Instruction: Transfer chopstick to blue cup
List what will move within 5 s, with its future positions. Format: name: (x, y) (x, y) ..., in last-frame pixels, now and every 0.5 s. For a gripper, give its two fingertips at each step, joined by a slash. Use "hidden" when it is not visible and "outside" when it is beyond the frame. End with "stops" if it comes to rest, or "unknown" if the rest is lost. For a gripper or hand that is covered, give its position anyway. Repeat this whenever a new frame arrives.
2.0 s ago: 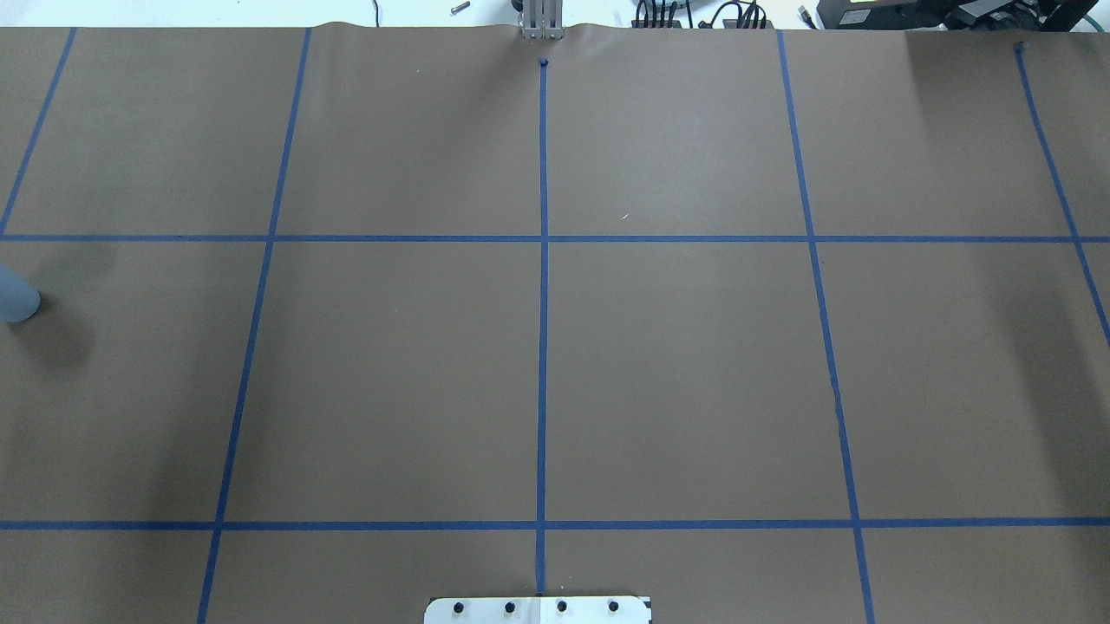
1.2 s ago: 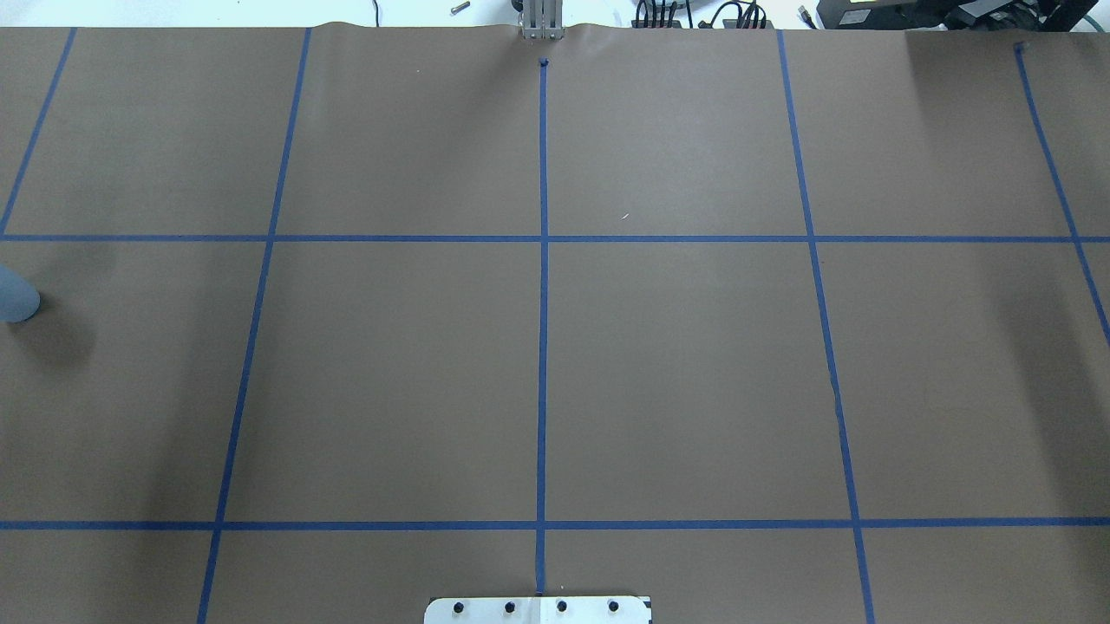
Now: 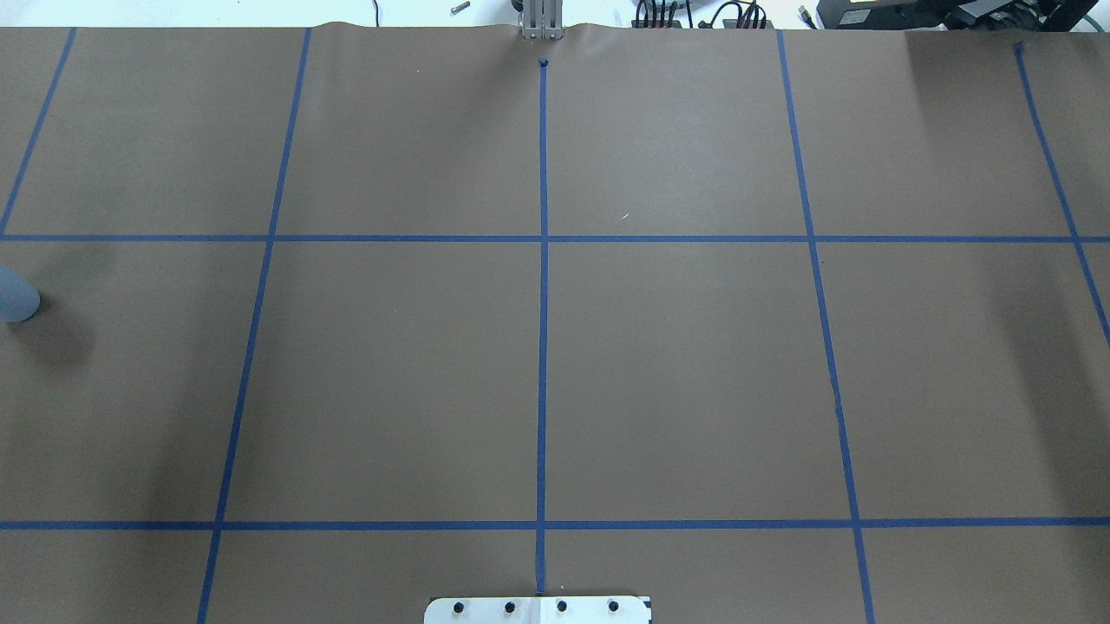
blue cup: (7, 293) (7, 293) (7, 293) (7, 293) (7, 293) (8, 292) (32, 262) (100, 189) (282, 152) (470, 185) (531, 230)
robot's left gripper: outside outside outside outside outside outside outside (50, 189)/(54, 188) (243, 152)/(246, 150) (449, 187)/(452, 185) (505, 238)/(508, 237)

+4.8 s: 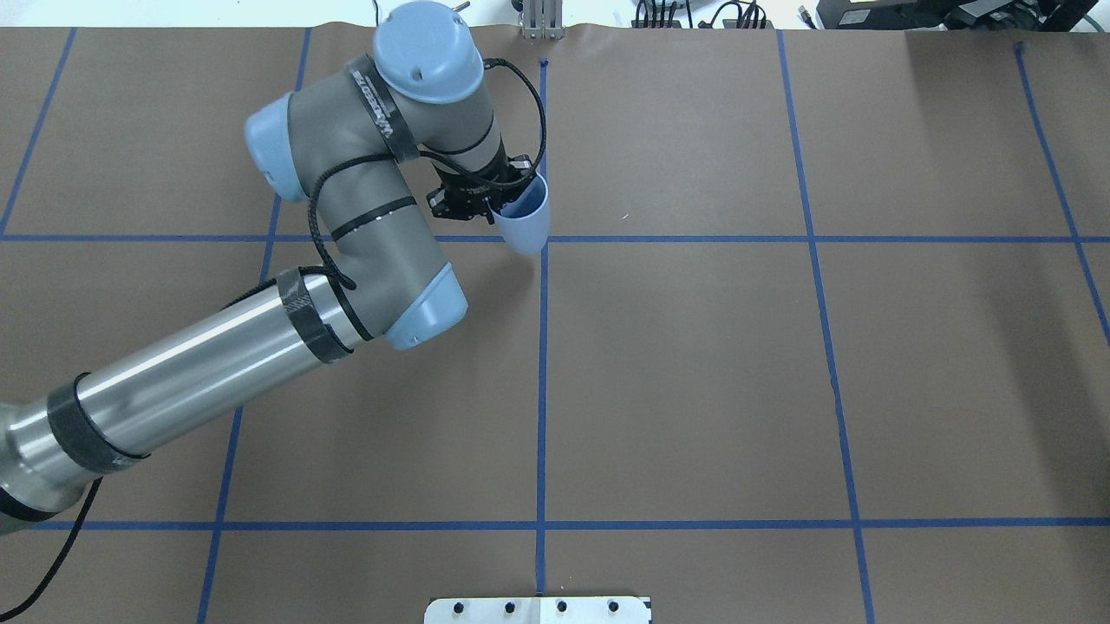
blue cup: (522, 213) (540, 245) stops
robot's left gripper: (491, 215)/(495, 214) (513, 247)/(516, 246) (492, 253)/(534, 238) (440, 213)/(505, 190) (376, 187)/(442, 165) (350, 168)/(417, 143) (321, 142)/(391, 119) (281, 124)/(357, 107) stops

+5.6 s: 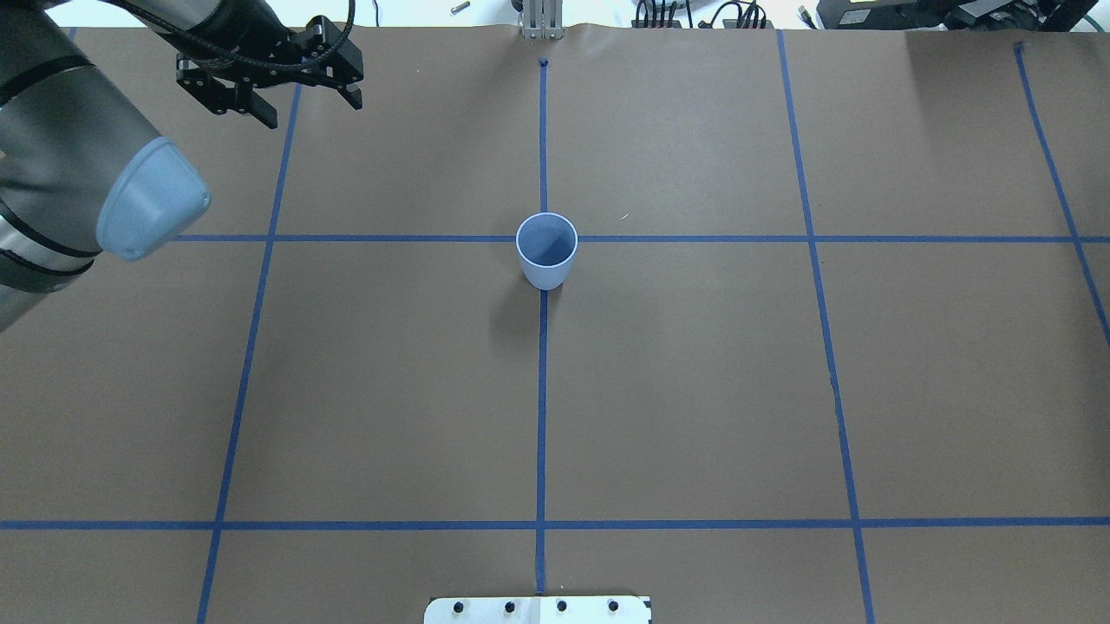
pink chopstick: hidden hidden hidden hidden hidden hidden hidden hidden hidden (796, 10) (732, 70)
robot's left gripper: (279, 120)/(356, 102) (282, 120)/(359, 102) (283, 122)/(360, 103) (284, 122)/(361, 103) (285, 122)/(363, 103) (285, 121)/(363, 103) (281, 125)/(359, 106) (274, 122)/(351, 103) (224, 88)/(302, 64) (140, 55)/(218, 32) (124, 60)/(202, 38)
robot's right gripper: outside outside outside outside outside outside outside outside outside outside (698, 16)/(705, 24)

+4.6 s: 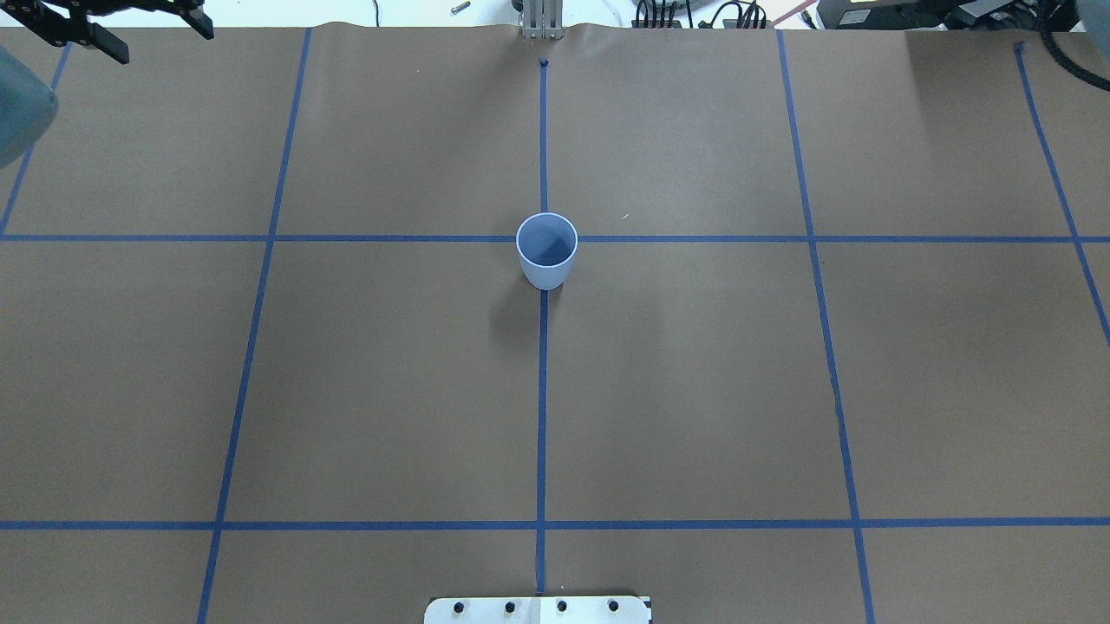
pink chopstick: (796, 10) (705, 95) (615, 179) (547, 244) (545, 256) (542, 264) stops
robot's left gripper: (131, 55)/(209, 33) (121, 65)/(198, 44) (116, 75)/(192, 53) (111, 76)/(187, 56) (113, 79)/(189, 58) (111, 82)/(186, 61) (65, 77)/(141, 65) outside outside outside outside
robot's right gripper: outside (634, 72)/(641, 79) (543, 209)/(550, 215) (539, 248)/(547, 253) (545, 271)/(552, 276) (528, 254)/(569, 277) (566, 169)/(645, 205) (787, 163)/(863, 177) (1067, 170)/outside outside outside

